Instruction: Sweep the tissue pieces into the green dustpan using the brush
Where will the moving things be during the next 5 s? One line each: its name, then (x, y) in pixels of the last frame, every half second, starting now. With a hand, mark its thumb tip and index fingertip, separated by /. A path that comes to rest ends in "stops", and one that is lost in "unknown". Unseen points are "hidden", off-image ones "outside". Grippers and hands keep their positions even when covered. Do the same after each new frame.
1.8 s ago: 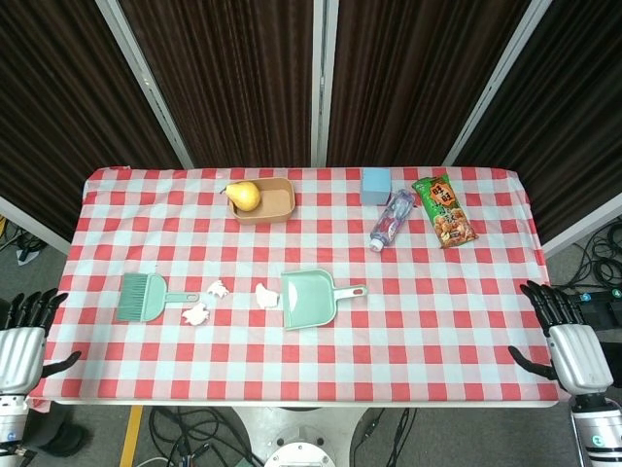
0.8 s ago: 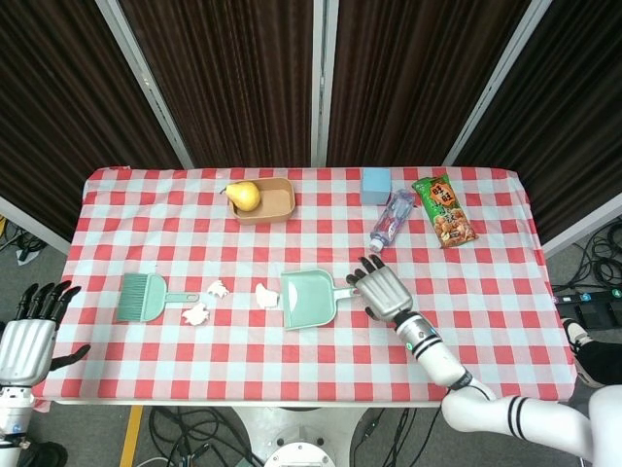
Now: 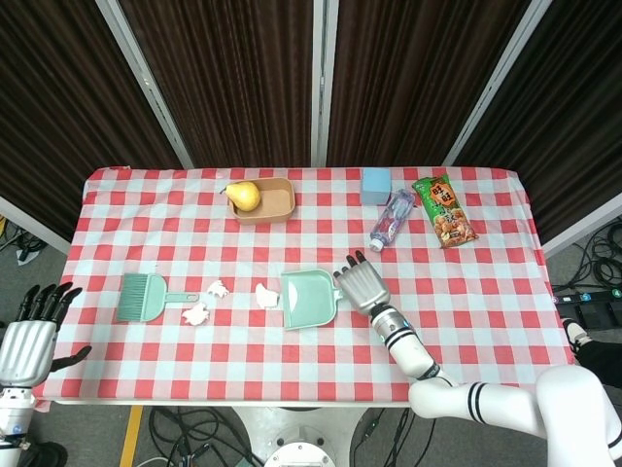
green hand brush: (154, 297) (154, 297) (154, 297) (154, 297) (154, 297) (154, 297) (154, 297) (153, 297) (157, 296) (187, 300) (208, 297)
green dustpan: (318, 299) (318, 299) (320, 301) (334, 288) (341, 284) (342, 285) (342, 286) (342, 289) (338, 294) (328, 297) (322, 298)
crumpled white tissue: (195, 314) (195, 314) (195, 314) (195, 314) (195, 314) (195, 314) (195, 314) (195, 314) (196, 314) (197, 314) (211, 311)
left robot hand: (90, 347)/(82, 289) (93, 345)/(84, 287) (114, 332)/(111, 273) (157, 316)/(161, 273) (177, 312)/(182, 278) (179, 310)/(184, 280) (177, 308)/(183, 282) (177, 305)/(182, 283) (177, 300)/(181, 281) (202, 298)/(201, 282) (224, 294)/(222, 277)
right robot hand: (350, 301)/(335, 274) (346, 299)/(333, 276) (347, 299)/(335, 276) (364, 287)/(352, 263) (373, 285)/(361, 259) (373, 286)/(361, 260) (373, 287)/(361, 261) (372, 289)/(361, 264) (365, 291)/(355, 268) (351, 291)/(343, 270) (343, 291)/(334, 270)

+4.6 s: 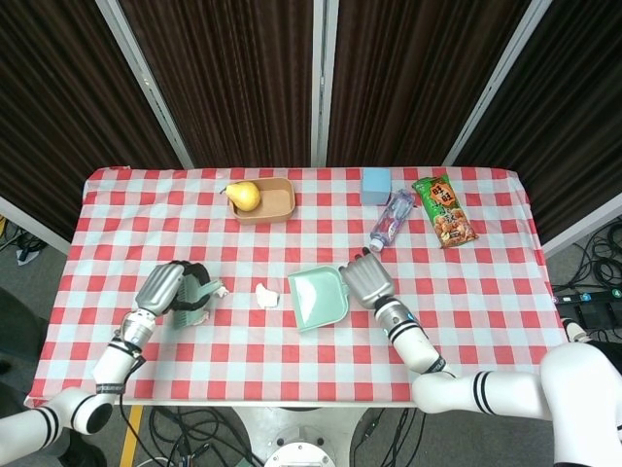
green hand brush: (193, 300) (212, 296) (246, 293) (274, 291) (292, 291) (291, 286) (244, 291) (275, 294) (293, 292) (278, 288) (241, 282)
green dustpan: (327, 297) (321, 298) (315, 292) (308, 290) (302, 294) (302, 295) (302, 296) (300, 296) (299, 297) (303, 293) (312, 289)
crumpled white tissue: (198, 314) (215, 310) (246, 310) (266, 310) (270, 311) (269, 308) (257, 310) (278, 312) (296, 313) (305, 309) (311, 305)
crumpled white tissue: (219, 289) hidden hidden hidden hidden (264, 299) (265, 297) hidden hidden (308, 289) (313, 287)
crumpled white tissue: (266, 297) (266, 297) (273, 297) (277, 297) hidden hidden (278, 286) hidden hidden (303, 275) (308, 274)
left robot hand: (208, 297)/(206, 281) (228, 293)/(226, 276) (262, 289)/(260, 272) (290, 287)/(289, 270) (309, 287)/(307, 270) (308, 284)/(306, 267) (263, 288)/(260, 270) (293, 291)/(290, 274) (311, 291)/(309, 274) (296, 286)/(294, 269) (260, 285)/(262, 267)
right robot hand: (350, 291)/(341, 270) (341, 291)/(332, 270) (337, 288)/(329, 266) (333, 287)/(324, 265) (328, 289)/(321, 267) (328, 289)/(322, 269) (326, 291)/(318, 270) (324, 292)/(315, 271) (323, 292)/(316, 271) (328, 290)/(321, 269) (336, 288)/(328, 265)

